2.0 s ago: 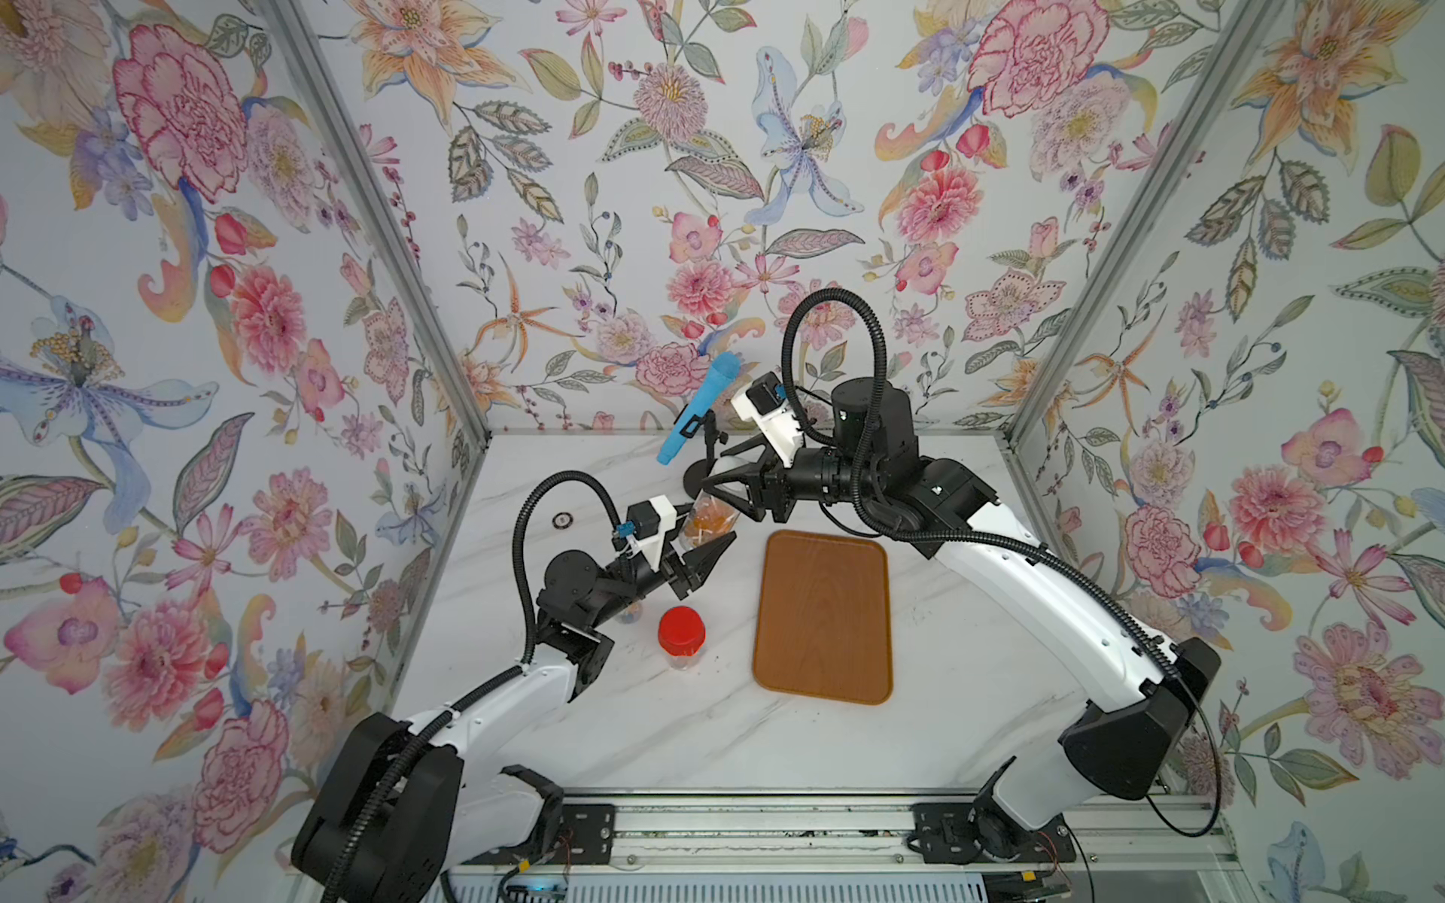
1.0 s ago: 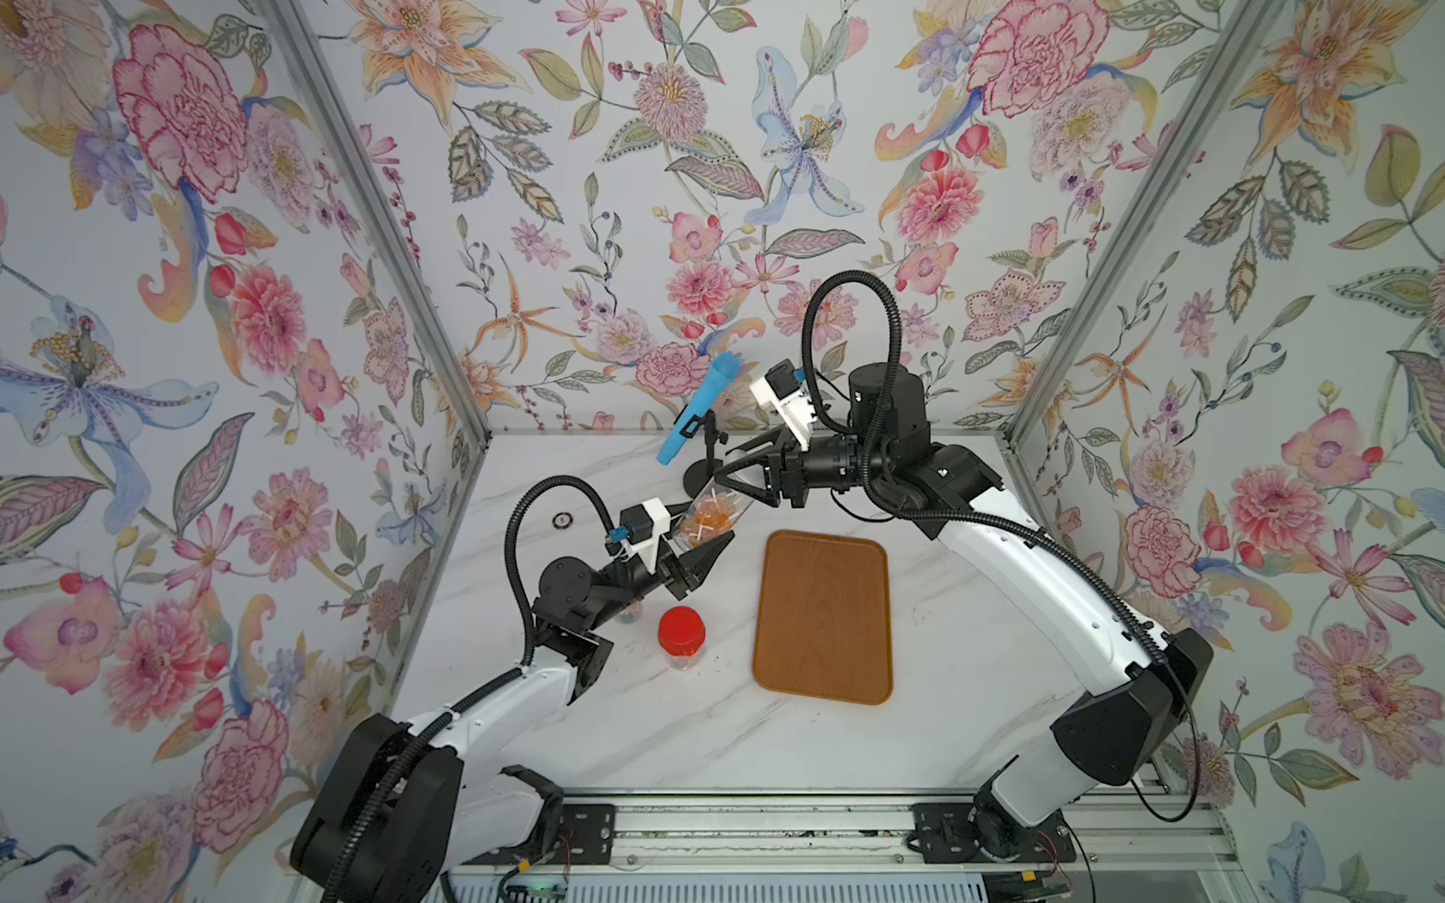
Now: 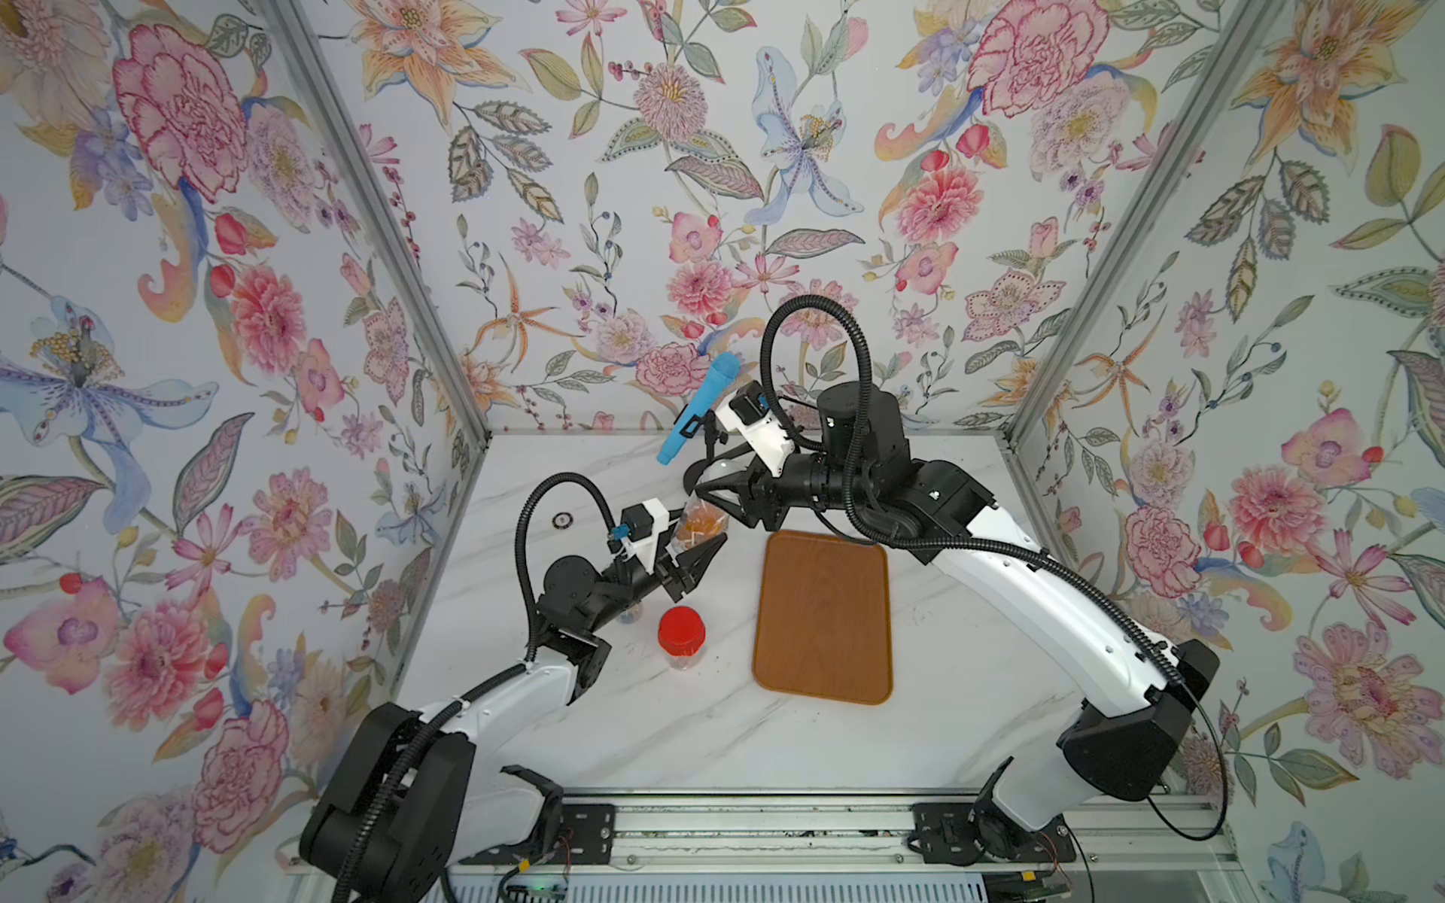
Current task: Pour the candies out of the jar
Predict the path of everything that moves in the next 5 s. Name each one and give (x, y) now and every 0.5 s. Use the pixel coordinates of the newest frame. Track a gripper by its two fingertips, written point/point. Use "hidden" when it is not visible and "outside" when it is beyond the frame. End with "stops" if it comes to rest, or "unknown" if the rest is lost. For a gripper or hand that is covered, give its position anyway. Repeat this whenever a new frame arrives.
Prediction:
clear plastic jar: (702, 517) (695, 512) (657, 515) (654, 518) (659, 520) (675, 521) (747, 565) (778, 586) (792, 596) (807, 593) (811, 585)
clear round lid: (714, 488) (743, 470) (727, 546) (710, 563) (701, 573) (702, 573) hidden hidden hidden hidden hidden
small colorful candies: (700, 524) (689, 526) (653, 528) (650, 531) (654, 533) (668, 535) (736, 576) (768, 593) (786, 598) (812, 600) (833, 612)
robot's left gripper: (701, 508)/(724, 535) (686, 516)/(710, 541) (648, 515)/(677, 537) (643, 519)/(673, 539) (643, 520)/(673, 540) (665, 526)/(693, 547) (736, 573)/(758, 597) (763, 592)/(784, 616) (767, 604)/(787, 628) (781, 610)/(797, 637) (763, 609)/(779, 637)
robot's right gripper: (697, 490)/(715, 464) (723, 466)/(741, 445) (705, 544)/(724, 531) (680, 567)/(699, 557) (677, 564)/(717, 550) (769, 488)/(816, 489) (839, 491)/(893, 494) (884, 508)/(938, 516) (877, 516)/(930, 523) stops

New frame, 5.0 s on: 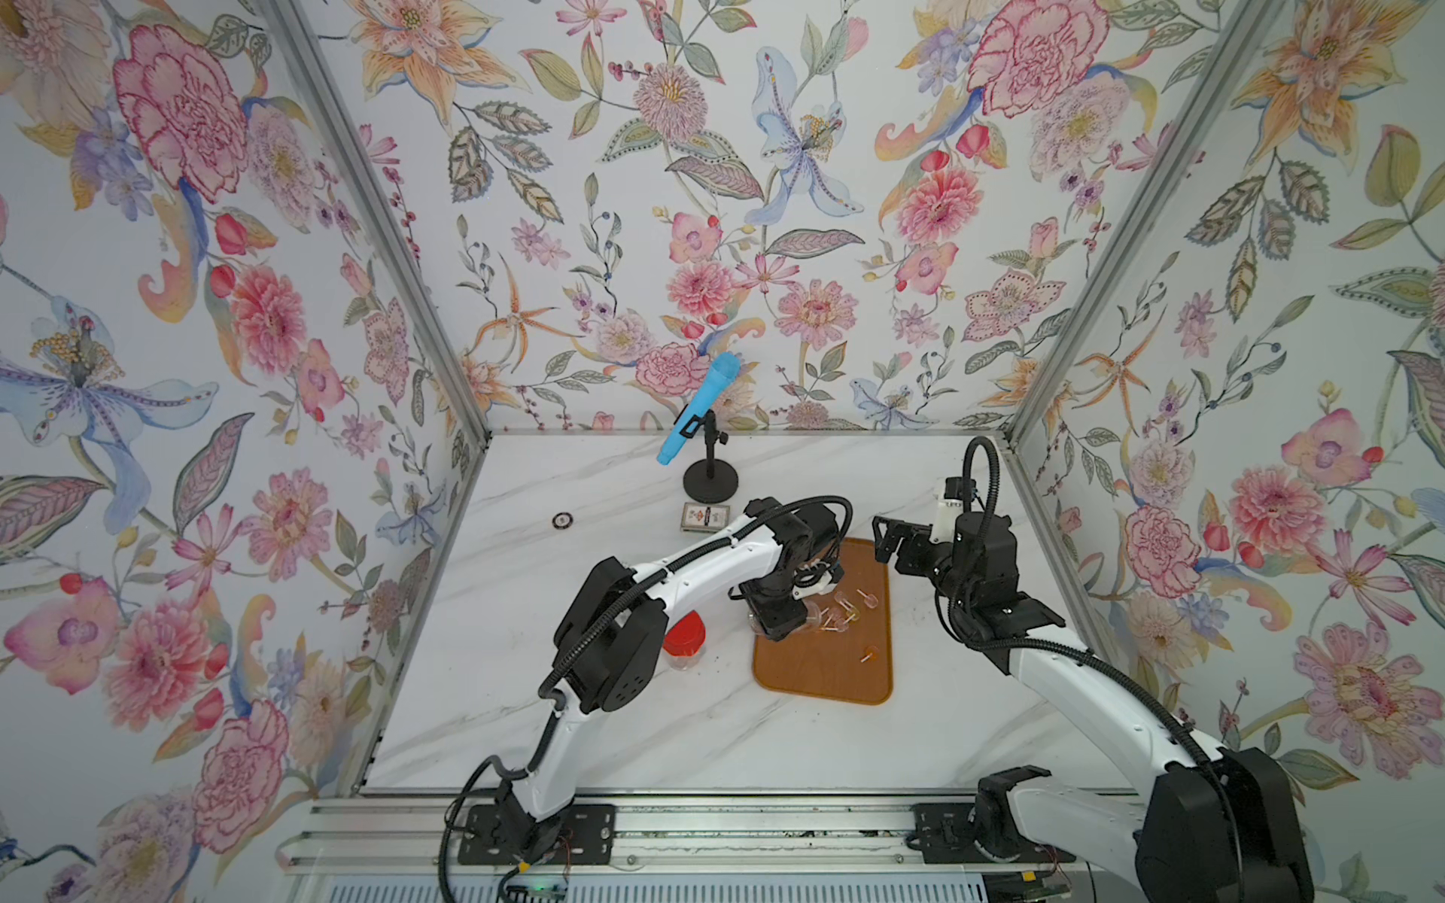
clear plastic jar: (811, 585) (817, 580) (813, 585) (806, 589) (763, 535) (747, 532) (740, 535) (733, 529) (711, 521) (675, 525) (667, 526)
robot's left gripper: (763, 609)/(779, 637) (766, 607)/(781, 636) (761, 603)/(776, 633) (760, 601)/(775, 631) (734, 541)/(758, 565) (728, 528)/(755, 554) (730, 527)/(757, 553) (707, 521)/(756, 563) (629, 540)/(687, 561) (572, 556)/(632, 556) (563, 568)/(622, 564)
robot's right gripper: (875, 520)/(927, 529) (874, 521)/(924, 531) (874, 519)/(925, 530) (876, 518)/(920, 531) (835, 516)/(862, 523) (770, 510)/(788, 511) (746, 505)/(756, 504) (738, 501)/(747, 500) (710, 506)/(732, 500) (655, 522)/(678, 509) (642, 523)/(672, 503)

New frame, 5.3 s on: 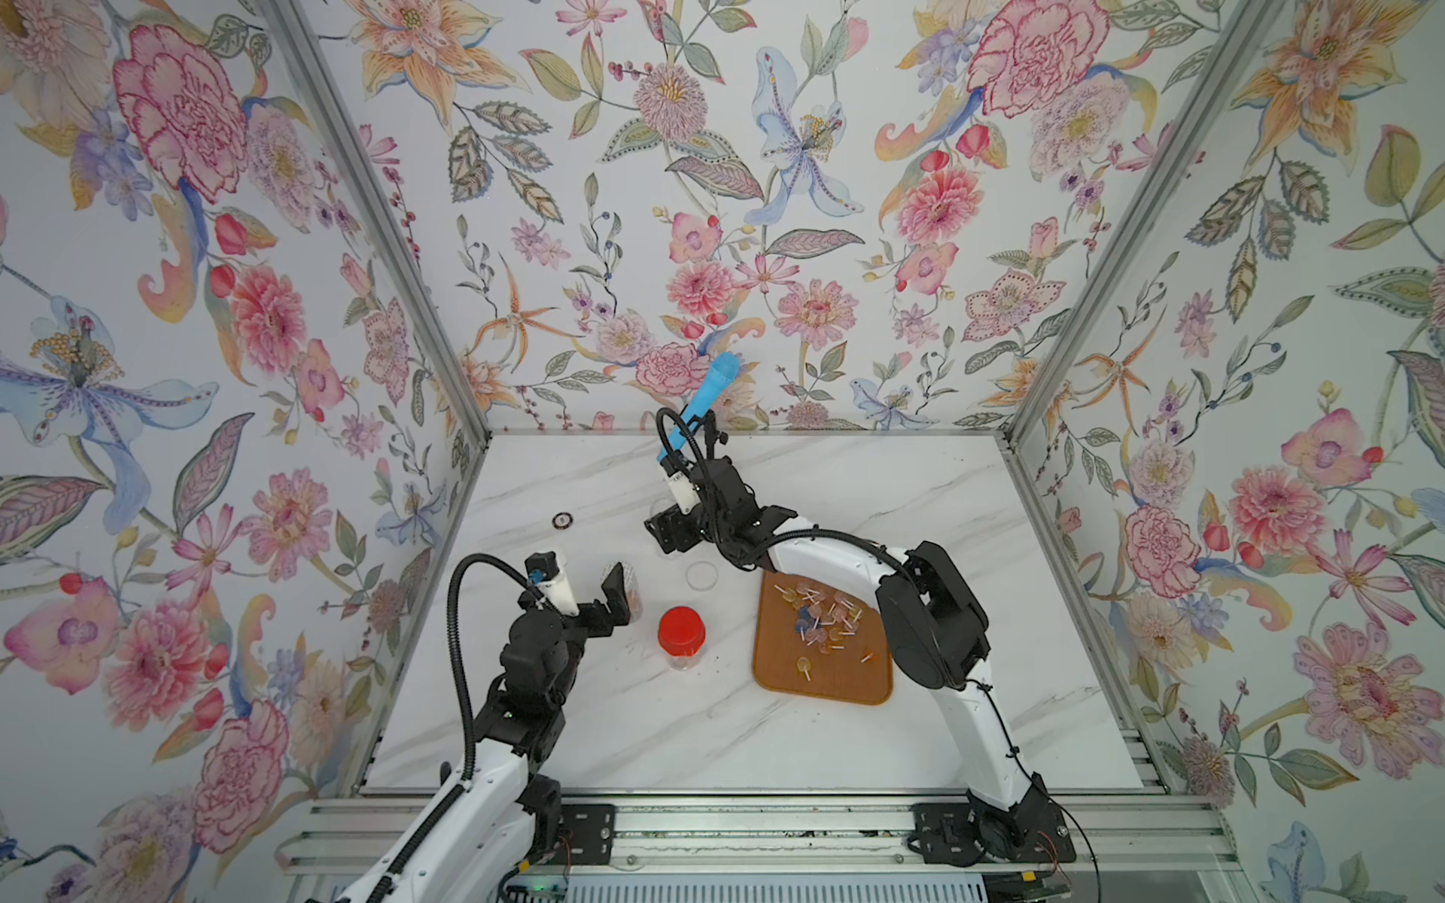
candy jar with red lid: (682, 637) (682, 637) (682, 637) (681, 637) (681, 631) (718, 579) (754, 508) stops
robot's left gripper: (561, 571)/(619, 566) (562, 590)/(618, 581) (562, 597)/(616, 584) (561, 596)/(615, 583) (557, 596)/(613, 584) (582, 574)/(635, 572) (660, 507)/(706, 534) (719, 481)/(761, 531) (733, 485)/(768, 532) stops
robot's right gripper: (645, 524)/(680, 502) (660, 558)/(701, 531) (656, 630)/(699, 595) (660, 647)/(698, 615) (667, 636)/(698, 613) (705, 596)/(736, 584) (764, 488)/(788, 487) stops

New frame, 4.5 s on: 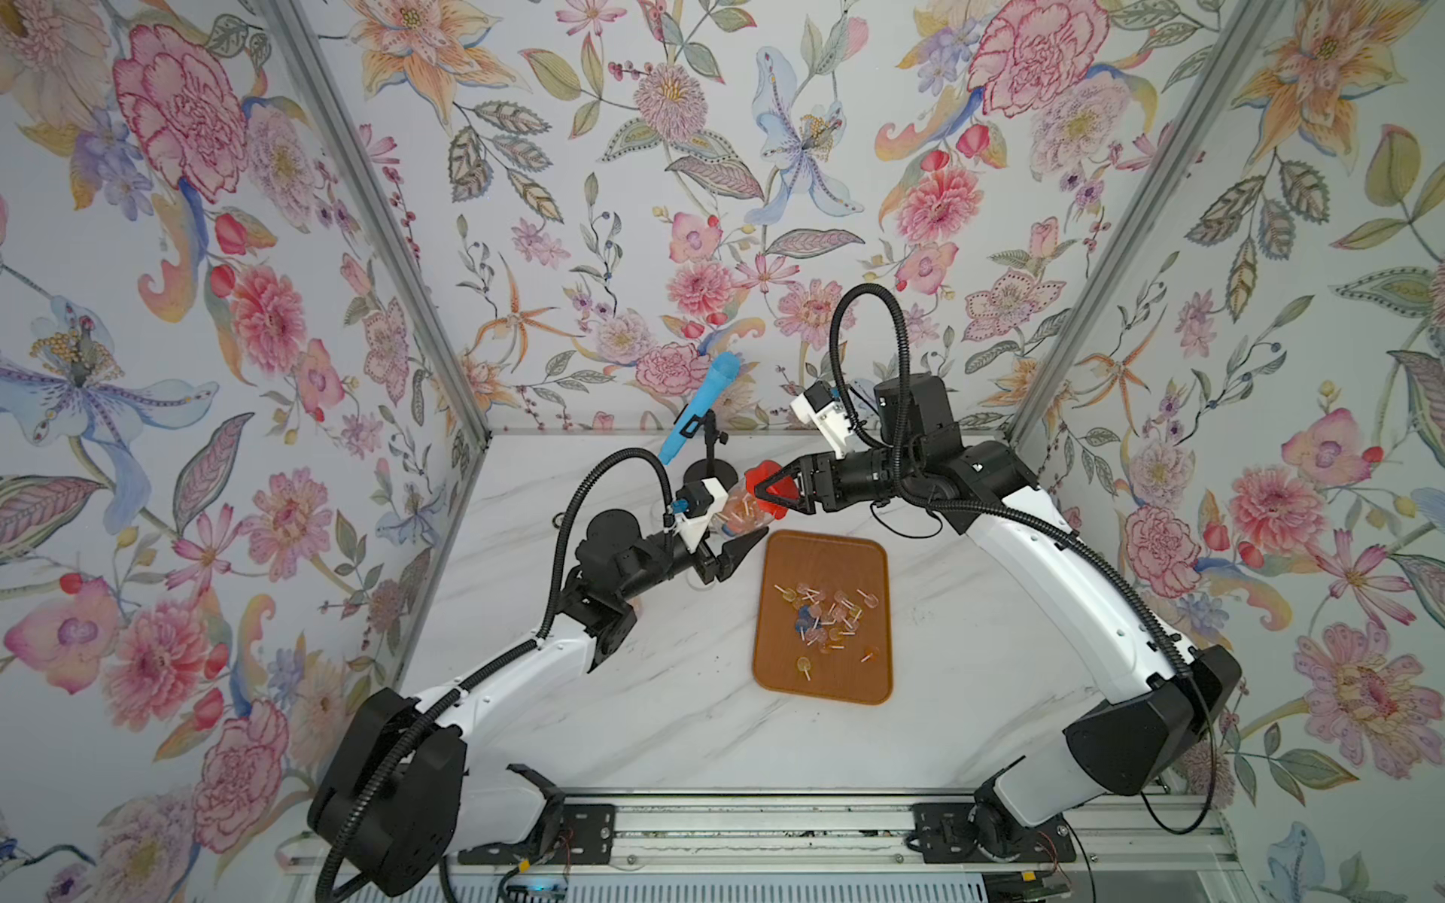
robot's left gripper: (737, 489)/(765, 528) (741, 490)/(766, 524) (737, 484)/(764, 517) (725, 487)/(755, 512) (725, 488)/(756, 512) (717, 485)/(751, 509) (729, 487)/(759, 515) (764, 501)/(782, 537) (743, 488)/(769, 514) (724, 489)/(755, 512) (723, 488)/(753, 512)
robot's right gripper: (756, 492)/(777, 487) (756, 491)/(777, 485) (751, 481)/(777, 476) (741, 472)/(773, 471) (731, 463)/(764, 465) (724, 463)/(751, 467) (727, 470)/(747, 462) (746, 490)/(754, 464) (737, 463)/(768, 447) (718, 457)/(745, 452) (718, 461)/(741, 455)

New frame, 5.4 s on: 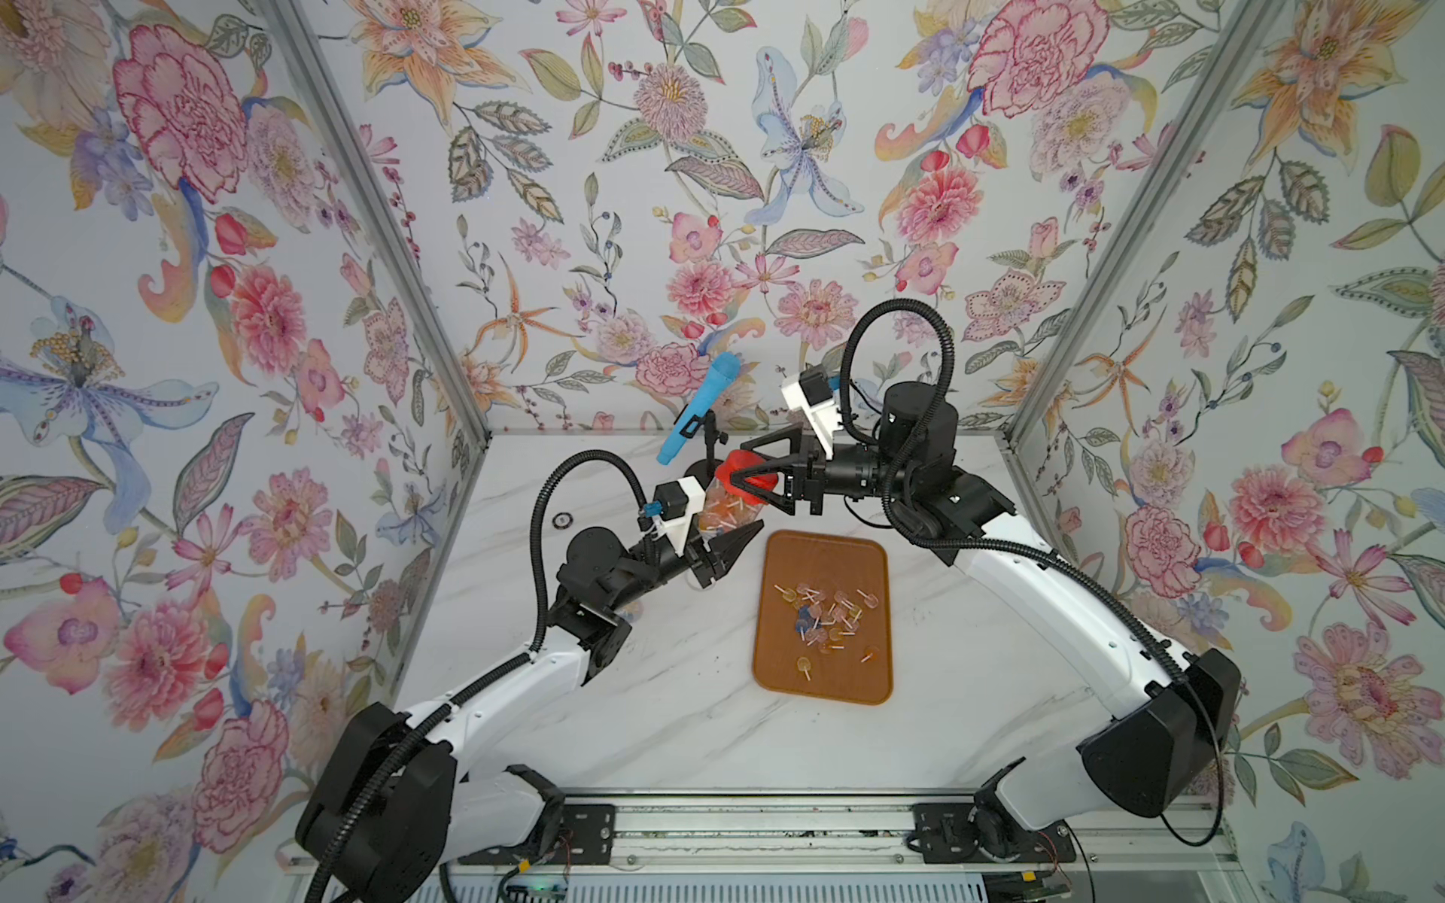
robot's right gripper: (730, 479)/(738, 453) (739, 450)/(764, 431) (714, 462)/(746, 456) (715, 464)/(737, 463) (737, 493)/(741, 466) (749, 470)/(773, 439) (715, 473)/(747, 463) (715, 475)/(734, 466) (730, 499)/(735, 468) (742, 469)/(769, 453) (717, 470)/(749, 464)

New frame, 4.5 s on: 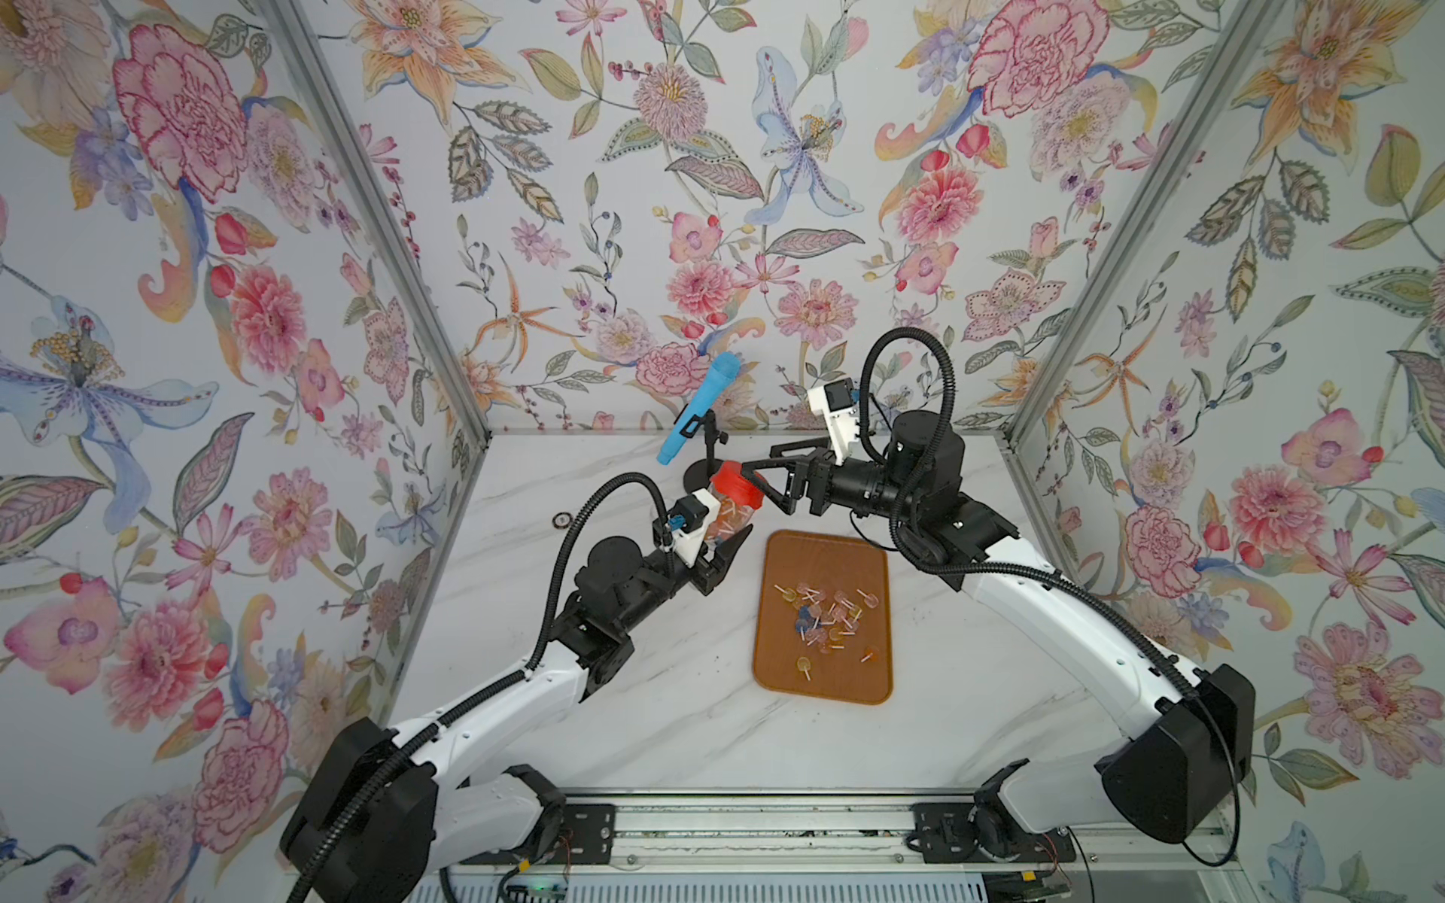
robot's right gripper: (742, 469)/(769, 453) (717, 470)/(749, 464) (718, 470)/(743, 468) (717, 479)/(728, 457) (724, 462)/(750, 440) (705, 458)/(740, 452) (704, 464)/(733, 461) (705, 471)/(726, 461) (717, 489)/(727, 458) (732, 448)/(764, 432) (703, 468)/(739, 460)

